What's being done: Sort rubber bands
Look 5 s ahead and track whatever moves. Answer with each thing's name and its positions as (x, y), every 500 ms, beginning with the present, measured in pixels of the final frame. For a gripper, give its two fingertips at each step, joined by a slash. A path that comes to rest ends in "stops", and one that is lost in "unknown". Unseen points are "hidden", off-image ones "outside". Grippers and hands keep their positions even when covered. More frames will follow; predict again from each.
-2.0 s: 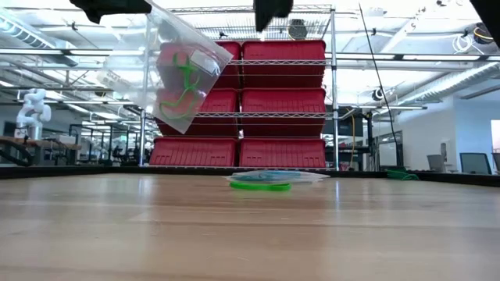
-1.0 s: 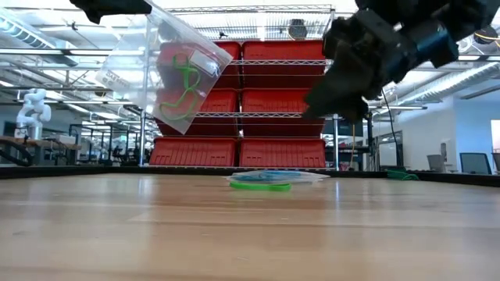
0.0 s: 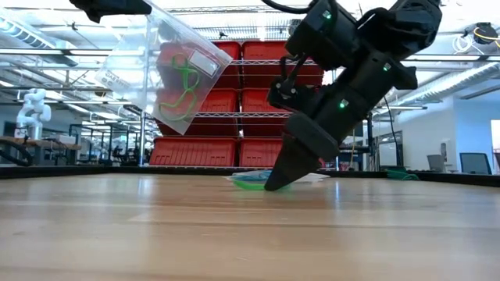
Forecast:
green rubber band: (262, 185) (262, 146) (227, 23) (211, 21) (196, 23) hidden (193, 9) (207, 18) (207, 18) (197, 15) hidden
robot's right gripper: (272, 193)/(274, 192) (271, 151)/(271, 151) (235, 28)/(235, 28) (213, 16)/(213, 16) (192, 23)/(192, 23) outside (208, 6)/(208, 6) (213, 19)/(213, 19) (213, 16)/(213, 16) (203, 17)/(203, 17) outside

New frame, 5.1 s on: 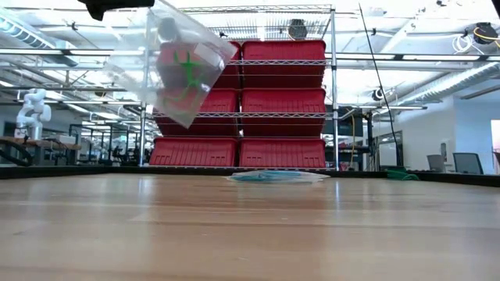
green rubber band: hidden (213, 2) (209, 10) (205, 18) (201, 26) (196, 29) (188, 49) (188, 86) (187, 112) (162, 172) (171, 182)
clear zip bag with green bands: (170, 62) (183, 63) (182, 63) (181, 63) (180, 63) (181, 64) (180, 65) (180, 67) (177, 79) (152, 137) (155, 168)
robot's left gripper: (153, 2)/(153, 2) (167, 6)/(167, 6) (167, 5)/(167, 5) (167, 5)/(167, 5) (168, 4)/(168, 4) (168, 3)/(168, 3) (168, 2)/(168, 2) (168, 3)/(168, 3) (166, 18)/(166, 18) (161, 78)/(161, 78) (148, 141)/(143, 139)
robot's right gripper: outside outside (222, 4)/(222, 4) (214, 19)/(214, 19) (210, 22)/(210, 21) (208, 21)/(208, 21) (192, 27)/(193, 27) (186, 19)/(194, 19) (247, 13)/(247, 13) (277, 126)/(277, 126) (294, 132)/(294, 132)

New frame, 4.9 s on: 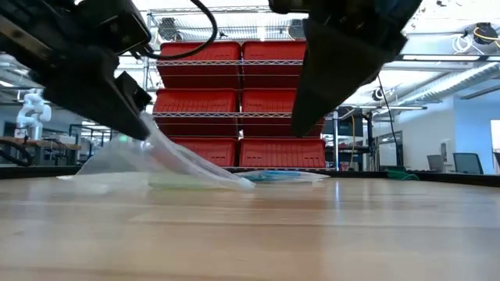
green rubber band: (172, 182) (170, 183) (164, 184) (156, 186) (147, 187) (140, 188) (136, 188) (132, 188) (144, 189) (185, 174) (215, 146)
clear zip bag with green bands: (155, 162) (155, 191) (152, 192) (157, 191) (162, 190) (168, 190) (177, 191) (186, 192) (201, 190) (233, 165) (257, 131)
robot's left gripper: (150, 138)/(149, 138) (172, 105)/(153, 87) (165, 181)/(161, 182) (171, 148)/(171, 148) (143, 178)/(143, 178) (125, 182)/(125, 182) (148, 141)/(148, 141) (162, 146)/(162, 146) (176, 142)/(176, 138) (199, 117)/(199, 109) (212, 79)/(210, 68)
robot's right gripper: (289, 131)/(289, 131) (278, 161)/(278, 161) (268, 189)/(268, 189) (255, 165)/(255, 165) (248, 173)/(248, 173) (290, 202)/(290, 202) (326, 167)/(326, 167) (255, 146)/(258, 151) (216, 182)/(228, 186) (231, 134)/(231, 134) (254, 71)/(254, 71)

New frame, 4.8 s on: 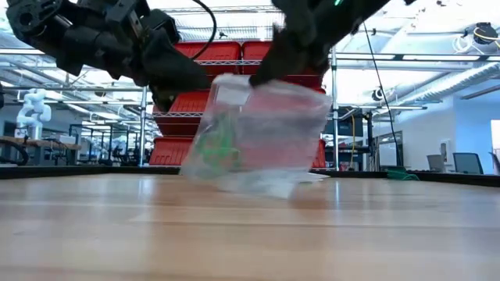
green rubber band: (215, 148) (214, 143) (213, 139) (214, 141) (217, 144) (209, 143) (208, 143) (195, 139) (200, 133) (202, 134) (202, 159)
clear zip bag with green bands: (258, 133) (256, 128) (255, 125) (255, 127) (256, 127) (252, 127) (252, 128) (238, 131) (234, 128) (234, 128) (239, 139)
robot's left gripper: (209, 86)/(207, 76) (214, 71)/(211, 59) (225, 75)/(223, 62) (224, 70)/(224, 68) (222, 75)/(222, 74) (221, 73)/(221, 73) (222, 72)/(222, 72) (224, 72)/(224, 72) (227, 68)/(227, 68) (228, 69)/(228, 69) (224, 84)/(224, 84)
robot's right gripper: (250, 88)/(250, 88) (253, 68)/(253, 68) (250, 65)/(250, 65) (250, 66)/(250, 66) (239, 44)/(242, 49) (223, 49)/(227, 61) (223, 64)/(223, 65) (229, 68)/(229, 68) (253, 91)/(253, 91) (283, 113)/(283, 113) (301, 124)/(301, 124)

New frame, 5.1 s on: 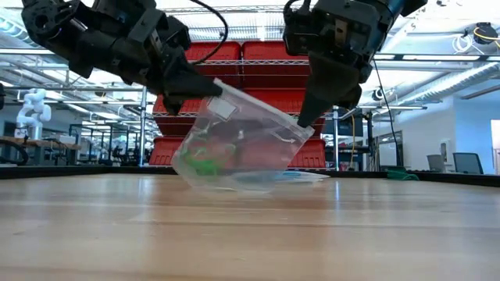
green rubber band: (202, 165) (198, 168) (199, 172) (218, 178) (237, 185) (248, 189) stops
clear zip bag with green bands: (241, 142) (232, 147) (230, 154) (250, 166) (269, 179) (281, 187) stops
clear zip bag with blue bands: (279, 175) (279, 175) (279, 175) (279, 175) (279, 175) (279, 175) (279, 175) (335, 153) (389, 154) (413, 164) (417, 170)
clear zip bag with teal bands: (267, 179) (267, 179) (267, 179) (267, 179) (267, 179) (267, 179) (267, 179) (267, 179) (267, 179) (241, 179) (198, 180)
robot's left gripper: (223, 90)/(223, 90) (218, 102)/(218, 100) (221, 104)/(223, 93) (228, 96)/(232, 87) (217, 116)/(221, 109) (214, 118)/(219, 114) (206, 130)/(209, 128) (205, 137)/(209, 138) (252, 150)/(254, 150) (234, 180)/(234, 180) (184, 174)/(184, 174)
robot's right gripper: (302, 125)/(302, 125) (320, 140)/(320, 140) (284, 122)/(288, 127) (248, 182)/(249, 182) (330, 174)/(330, 174) (295, 144)/(296, 140) (291, 174)/(290, 171) (321, 121)/(321, 121) (397, 130)/(397, 130) (434, 138)/(434, 138) (436, 148)/(436, 148)

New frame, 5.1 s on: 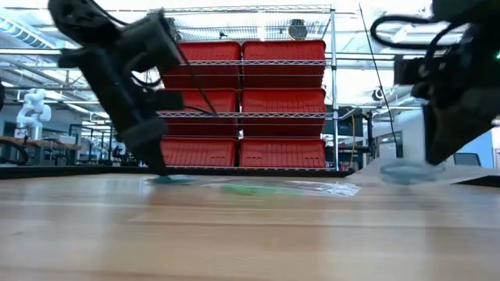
green rubber band: (248, 189) (248, 189) (248, 189) (249, 188) (250, 187) (248, 184) (237, 184) (233, 184) stops
clear zip bag with green bands: (281, 187) (281, 187) (281, 187) (277, 186) (272, 185) (258, 182) (248, 182) stops
clear zip bag with blue bands: (418, 172) (403, 176) (387, 180) (384, 181) (384, 181) (374, 180) (371, 180) (372, 180) (373, 180) (402, 184) (405, 186)
clear zip bag with teal bands: (190, 180) (189, 180) (188, 180) (182, 180) (175, 180) (167, 180) (151, 179) (137, 179) (127, 180) stops
robot's left gripper: (170, 175)/(170, 175) (203, 134)/(203, 134) (197, 173)/(197, 173) (177, 177)/(177, 177) (172, 151)/(172, 151) (161, 177)/(161, 177) (175, 174)/(175, 174) (162, 183)/(162, 183) (162, 173)/(162, 173) (186, 150)/(186, 150) (208, 127)/(208, 127)
robot's right gripper: (431, 158)/(431, 158) (390, 162)/(389, 160) (367, 145)/(368, 142) (366, 144)/(367, 142) (324, 163)/(325, 163) (308, 183)/(308, 183) (289, 169)/(289, 169) (307, 146)/(307, 146) (358, 177)/(358, 177) (404, 191)/(404, 191) (342, 117)/(342, 117)

